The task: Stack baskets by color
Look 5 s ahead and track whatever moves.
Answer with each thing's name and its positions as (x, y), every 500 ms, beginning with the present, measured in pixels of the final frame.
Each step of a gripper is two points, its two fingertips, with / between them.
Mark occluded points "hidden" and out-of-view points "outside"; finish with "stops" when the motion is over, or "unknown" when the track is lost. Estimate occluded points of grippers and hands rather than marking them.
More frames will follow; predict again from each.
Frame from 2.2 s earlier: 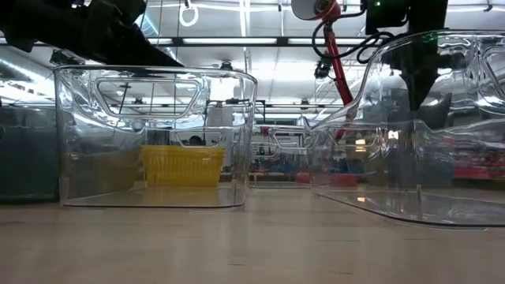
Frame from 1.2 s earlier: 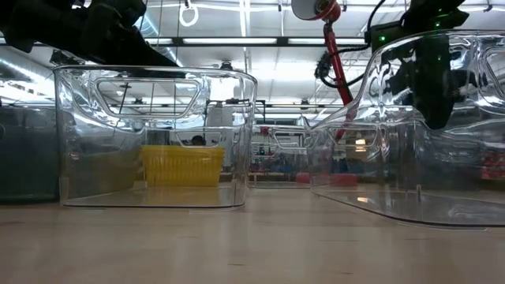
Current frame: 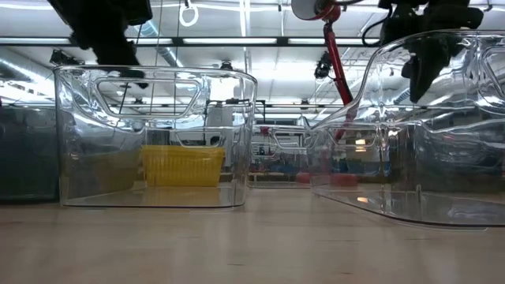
smoky gray plastic bin: (54, 154) (54, 154) (54, 154) (69, 127) (95, 82) (121, 37) (217, 28) (253, 41) (271, 56) (279, 63) (282, 60)
robot's left gripper: (144, 85)/(141, 75) (51, 85)/(40, 71) outside outside outside (53, 44)/(53, 44) (202, 37)/(202, 37) (235, 73)/(235, 73) (249, 80)/(248, 80) (257, 75)/(257, 75) (259, 74)/(259, 74)
robot's right gripper: (418, 94)/(412, 102) (409, 102)/(404, 108) (399, 98)/(393, 104) (398, 98)/(393, 104) (398, 98)/(393, 103) (394, 95)/(389, 101) (373, 57)/(375, 64) (341, 33)/(345, 39) (305, 34)/(308, 39) (294, 53)/(297, 56) (296, 62)/(297, 63)

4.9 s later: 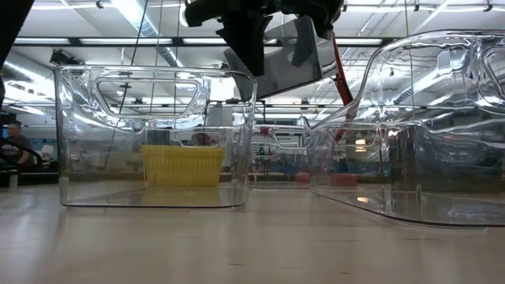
smoky gray plastic bin: (281, 61) (286, 58) (328, 69) (404, 34) (417, 57) (431, 79) (439, 97) (444, 111) (447, 122) (447, 127) (447, 132)
robot's left gripper: (258, 74)/(258, 74) (266, 71)/(264, 72) (277, 58)/(270, 65) (261, 63)/(255, 68) (245, 38)/(241, 38) (226, 31)/(221, 27) (213, 8)/(207, 1) (213, 10)/(207, 4) (219, 12)/(214, 5) (240, 46)/(234, 43) (224, 29)/(217, 26)
robot's right gripper: (296, 62)/(298, 63) (300, 64)/(300, 64) (315, 65)/(315, 65) (365, 45)/(365, 45) (395, 57)/(395, 57) (397, 80)/(397, 80) (391, 84)/(391, 84) (401, 112)/(400, 112) (398, 121)/(394, 121) (399, 98)/(395, 100) (426, 98)/(423, 99)

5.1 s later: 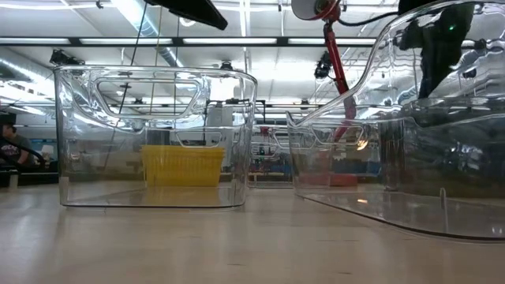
clear plastic bin: (430, 131) (430, 131) (430, 131) (430, 131) (430, 131) (430, 131) (430, 131) (430, 131) (431, 130) (426, 103) (371, 19)
robot's left gripper: (223, 25)/(217, 21) (217, 32)/(211, 29) (219, 26)/(213, 23) (205, 29)/(199, 24) (188, 39)/(180, 32) (150, 17)/outside (161, 19)/outside (158, 22)/(146, 1) (162, 21)/(152, 1) stops
robot's right gripper: (418, 100)/(418, 100) (408, 120)/(411, 115) (409, 125)/(411, 121) (393, 84)/(392, 89) (394, 67)/(387, 77) (406, 44)/(390, 61) outside/(443, 29) outside/(487, 48) outside outside (422, 32)/(422, 32)

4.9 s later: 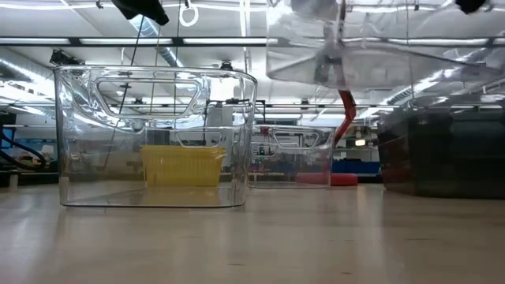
clear plastic bin: (387, 17) (306, 24) (300, 63) (294, 103) (292, 125) (293, 135) (294, 141) stops
clear plastic bin: (155, 136) (155, 136) (155, 136) (155, 136) (155, 136) (155, 136) (155, 136) (155, 136) (159, 130) (198, 76) (248, 43)
robot's left gripper: (163, 20)/(153, 1) (161, 22)/(151, 5) (153, 20)/(142, 4) (138, 20)/(127, 3) (139, 27)/(129, 13) (155, 18)/outside (151, 36)/outside (148, 116)/(125, 106) (125, 149)/(117, 149) (156, 63)/(156, 63) (239, 39)/(239, 39)
robot's right gripper: (448, 32)/(447, 32) (336, 44)/(336, 44) (298, 83)/(298, 83) (298, 115)/(298, 115) (305, 125)/(303, 125) (312, 104)/(307, 107) (319, 68)/(314, 73) (331, 47)/(324, 53) (347, 79)/(340, 82) (370, 69)/(364, 70) (377, 38)/(372, 44)

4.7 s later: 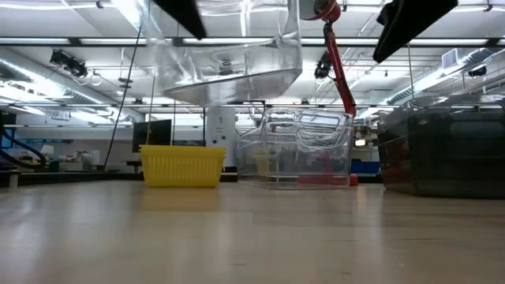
smoky gray plastic bin: (448, 137) (448, 137) (448, 137) (448, 137) (448, 137) (448, 137) (448, 137) (448, 137) (448, 137) (438, 138) (417, 141)
smoky gray plastic bin: (448, 148) (448, 148) (448, 148) (448, 148) (448, 148) (448, 148) (448, 148) (448, 148) (448, 148) (438, 149) (417, 150)
smoky gray plastic bin: (448, 159) (448, 159) (448, 159) (448, 159) (448, 159) (448, 159) (448, 159) (448, 159) (448, 159) (438, 160) (417, 160)
clear plastic bin: (223, 43) (265, 43) (274, 72) (284, 91) (291, 110) (291, 125) stops
robot's left gripper: (199, 38)/(199, 38) (265, 37)/(266, 37) (293, 61)/(293, 60) (303, 91)/(303, 91) (292, 95)/(292, 95) (290, 67)/(295, 59) (267, 78)/(268, 75) (242, 69)/(241, 65) (189, 51)/(187, 45) (167, 38)/(166, 31) (153, 32)/(151, 23)
robot's right gripper: (379, 62)/(374, 66) (374, 31)/(370, 36) (372, 24)/(371, 27) (377, 38)/(376, 40) (378, 42)/(377, 43) (377, 42)/(376, 44) (402, 70)/(402, 70) (415, 99)/(415, 99) (446, 93)/(445, 93) (476, 130)/(476, 129) (427, 126)/(427, 126)

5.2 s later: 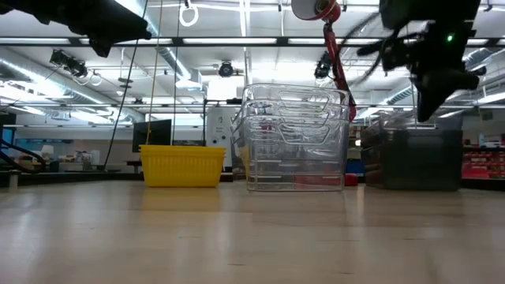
robot's left gripper: (150, 33)/(148, 24) (141, 53)/(138, 46) (127, 48)/(125, 41) (120, 62)/(119, 56) (125, 46)/(125, 46) (124, 42)/(123, 40) (124, 53)/(123, 51) stops
robot's right gripper: (422, 121)/(422, 121) (375, 82)/(375, 83) (386, 68)/(386, 68) (393, 59)/(393, 59) (389, 53)/(389, 54) (388, 55)/(387, 57) stops

